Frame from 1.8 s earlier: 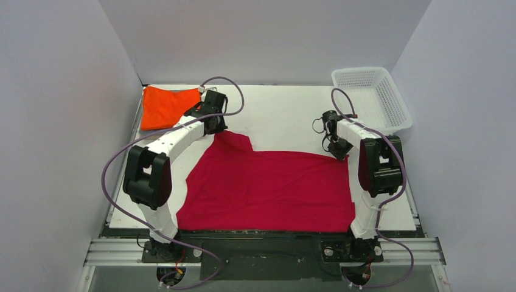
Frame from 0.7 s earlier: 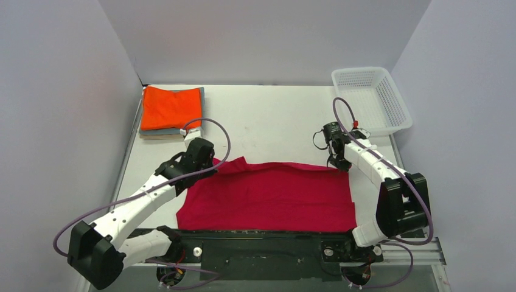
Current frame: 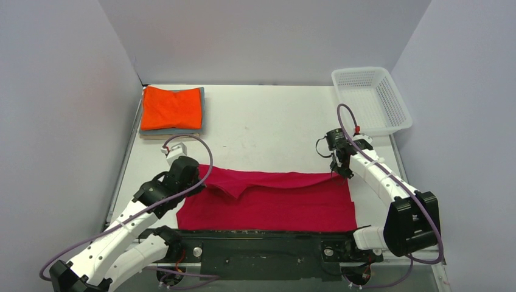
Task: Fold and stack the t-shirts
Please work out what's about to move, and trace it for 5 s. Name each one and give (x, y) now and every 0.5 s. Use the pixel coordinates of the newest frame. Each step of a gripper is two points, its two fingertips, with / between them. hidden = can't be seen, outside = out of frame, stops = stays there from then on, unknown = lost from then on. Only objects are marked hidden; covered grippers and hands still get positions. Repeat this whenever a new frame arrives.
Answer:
crimson t-shirt: (268, 200) (267, 202) (267, 203) (266, 200) (269, 185) (270, 174) (268, 169) (265, 165) (263, 162) stops
left gripper: (200, 189)/(204, 186) (195, 209)/(200, 205) (192, 206)/(218, 190) (200, 191)/(226, 173) (216, 156)/(238, 140) (248, 122)/(268, 109) (259, 108)/(279, 98) (259, 103)/(279, 94) (246, 157)/(261, 150) (235, 222)/(241, 217) (241, 221)/(245, 218)
right gripper: (346, 178)/(350, 176) (347, 189)/(352, 187) (323, 180)/(348, 194) (312, 173)/(339, 191) (311, 174)/(338, 191) (288, 197)/(312, 205) (280, 204)/(303, 209) (282, 201)/(305, 207) (287, 207)/(308, 215) (291, 216)/(304, 222) (290, 214)/(295, 217)

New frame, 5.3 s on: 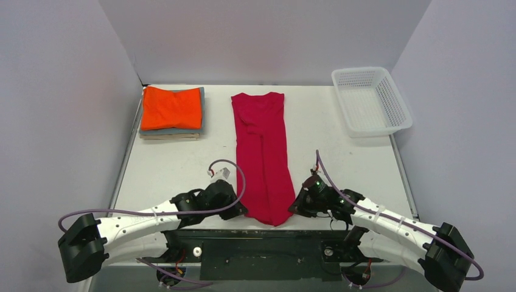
crimson t-shirt: (263, 159) (261, 141) (261, 137) (261, 136) (261, 135) (261, 135) (261, 135) (261, 135) (261, 135) (263, 139) (264, 150)
left gripper: (243, 215)/(247, 211) (235, 166)/(239, 163) (234, 149)/(237, 146) (229, 143)/(238, 136) (221, 151)/(240, 140) (222, 174)/(241, 162) (231, 180)/(242, 171) (238, 175)/(243, 172) (238, 175)/(243, 172) (236, 179)/(241, 176) (232, 191)/(236, 188)
right gripper: (289, 210)/(293, 213) (283, 161)/(287, 164) (283, 143)/(287, 146) (282, 133)/(291, 140) (284, 138)/(300, 149) (291, 163)/(305, 173) (289, 168)/(299, 177) (285, 169)/(294, 174) (285, 169)/(292, 174) (285, 175)/(290, 178) (287, 189)/(291, 192)

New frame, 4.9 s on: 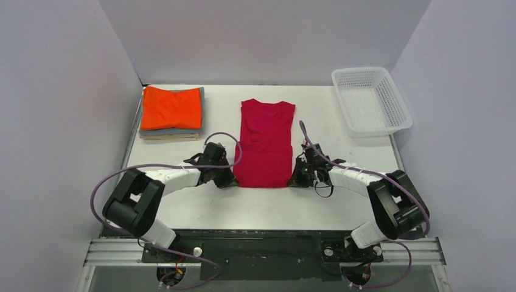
crimson t-shirt: (265, 144) (261, 167) (262, 160) (262, 155) (263, 152) (263, 147) stops
left gripper: (234, 186)/(238, 182) (225, 206)/(229, 202) (226, 179)/(229, 175) (231, 153)/(234, 150) (235, 135)/(238, 131) (235, 127)/(242, 123) (229, 125)/(249, 116) (239, 123)/(260, 114) (237, 134)/(259, 125) (236, 145)/(258, 136) (231, 147)/(252, 139)
right gripper: (288, 183)/(292, 186) (286, 204)/(290, 208) (289, 180)/(292, 184) (291, 157)/(294, 160) (292, 138)/(295, 142) (291, 129)/(297, 134) (286, 119)/(301, 132) (274, 118)/(292, 131) (271, 125)/(289, 138) (268, 133)/(286, 146) (279, 140)/(298, 154)

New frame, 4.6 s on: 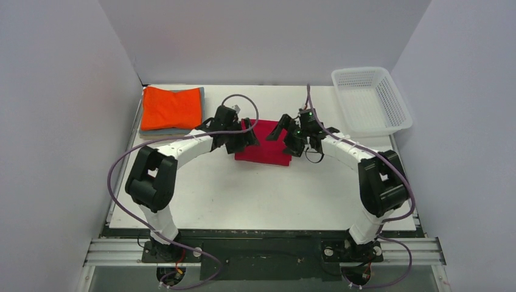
crimson t-shirt: (264, 143) (262, 144) (260, 146) (260, 146) (259, 146) (230, 134) (203, 115) (195, 101) (186, 100) (175, 103) (173, 104)
left gripper: (235, 152)/(257, 144) (229, 145)/(250, 137) (224, 138)/(243, 131) (230, 139)/(243, 135) (238, 140)/(243, 139) (219, 123)/(224, 122) (199, 99)/(203, 97) (188, 84)/(193, 81) (172, 84)/(177, 82) (154, 89)/(159, 86) (139, 95)/(150, 91)
right gripper: (268, 139)/(285, 152) (284, 141)/(302, 155) (300, 143)/(319, 157) (309, 150)/(329, 164) (316, 158)/(337, 170) (319, 159)/(339, 170) (320, 160)/(340, 170) (321, 161)/(341, 170) stops

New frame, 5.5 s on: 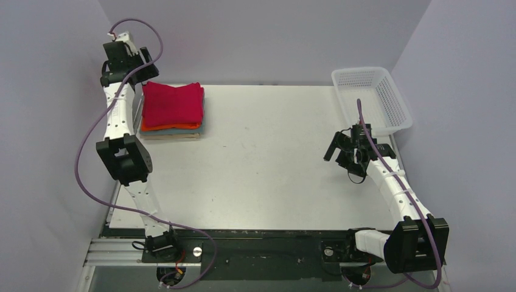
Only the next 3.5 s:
left gripper: (142, 81)/(158, 73) (152, 96)/(171, 87) (150, 96)/(169, 85) (149, 92)/(167, 80) (170, 104)/(191, 91) (181, 119)/(202, 106) (171, 136)/(190, 122) (148, 150)/(165, 135)
right gripper: (325, 160)/(344, 169) (323, 160)/(343, 169) (322, 159)/(342, 168) (321, 157)/(341, 166) (323, 158)/(342, 167) (324, 159)/(344, 169) (330, 161)/(350, 172) (336, 164)/(357, 175)

